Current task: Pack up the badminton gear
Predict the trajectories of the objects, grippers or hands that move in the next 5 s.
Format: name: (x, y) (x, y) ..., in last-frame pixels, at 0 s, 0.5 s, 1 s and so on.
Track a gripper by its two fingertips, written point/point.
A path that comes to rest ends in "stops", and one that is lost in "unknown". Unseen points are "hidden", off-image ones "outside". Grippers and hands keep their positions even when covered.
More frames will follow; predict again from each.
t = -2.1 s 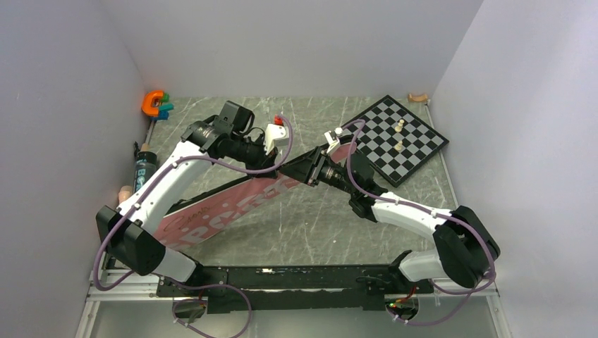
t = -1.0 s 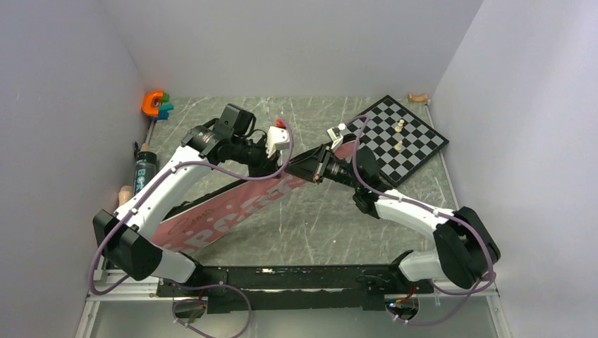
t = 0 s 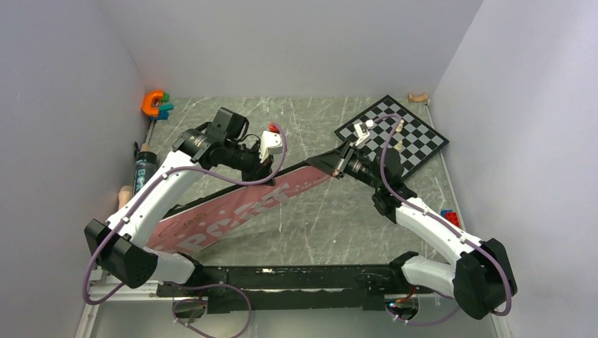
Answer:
pink racket bag: (230, 210) (232, 209) (234, 208) (237, 207) (245, 206) (260, 209) (266, 206) (265, 192) (266, 187) (270, 182) (276, 188)
robot's left gripper: (275, 182)/(276, 183) (273, 183)/(273, 184) (271, 184)/(271, 185) (271, 184)/(271, 185) (272, 185)/(272, 186) (302, 194)/(302, 195) (311, 202)/(311, 203) (311, 194)/(311, 195) (312, 191)/(312, 192) (315, 178)/(314, 180) (305, 185)/(305, 192)
robot's right gripper: (307, 159)/(307, 159) (332, 154)/(333, 154) (343, 159)/(343, 159) (359, 157)/(359, 157) (369, 165)/(371, 167) (396, 149)/(407, 156) (387, 157)/(397, 164) (340, 191)/(350, 194) (341, 193)/(351, 196) (347, 188)/(357, 192) (347, 192)/(357, 197)

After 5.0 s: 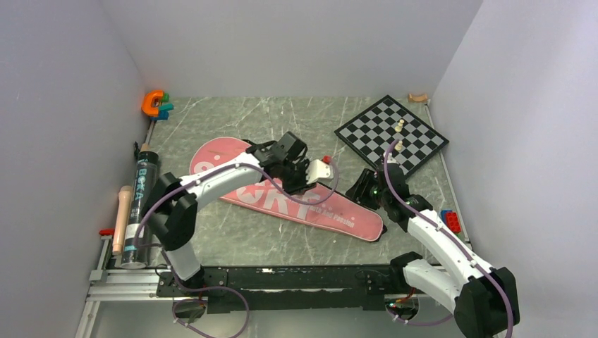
black shuttlecock tube: (141, 209) (141, 209) (141, 209) (141, 209) (144, 209) (153, 202) (183, 166) (257, 164) (293, 167) (324, 173) (326, 178)
robot's left gripper: (303, 187)/(304, 195) (227, 136)/(245, 153) (145, 174)/(175, 178) (128, 205)/(158, 203) (136, 216)/(163, 215) (147, 214)/(166, 215) (171, 166)/(188, 176) (246, 157)/(248, 175) (289, 150)/(282, 167) (319, 158)/(309, 173) (321, 166)/(308, 186)
robot's right gripper: (347, 193)/(357, 197) (340, 181)/(362, 190) (304, 180)/(329, 183) (299, 194)/(324, 194) (305, 194)/(331, 195) (308, 193)/(333, 194) (331, 173)/(354, 179) (358, 166)/(381, 177) (367, 164)/(390, 177) (370, 167)/(392, 180) (370, 169)/(391, 181)

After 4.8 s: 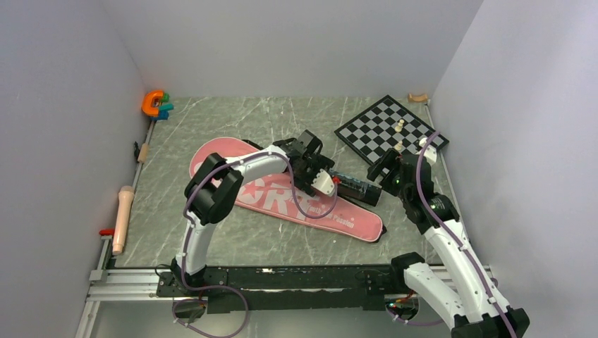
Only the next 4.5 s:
black shuttlecock tube: (326, 178) (326, 178) (331, 166) (332, 160) stops
robot's left gripper: (321, 167)/(309, 186) (318, 166)/(307, 188) (319, 148)/(312, 172) (302, 145)/(300, 172) (204, 140)/(227, 155) (164, 155)/(191, 156) (176, 177)/(201, 177) (177, 172)/(203, 174) (194, 162)/(219, 169) (192, 163)/(217, 167)
robot's right gripper: (371, 168)/(393, 181) (368, 170)/(390, 183) (367, 171)/(388, 184) (365, 172)/(387, 184) (356, 163)/(378, 174) (353, 143)/(378, 142) (382, 165)/(409, 172) (395, 161)/(421, 172) (387, 170)/(413, 178) (387, 159)/(412, 165)

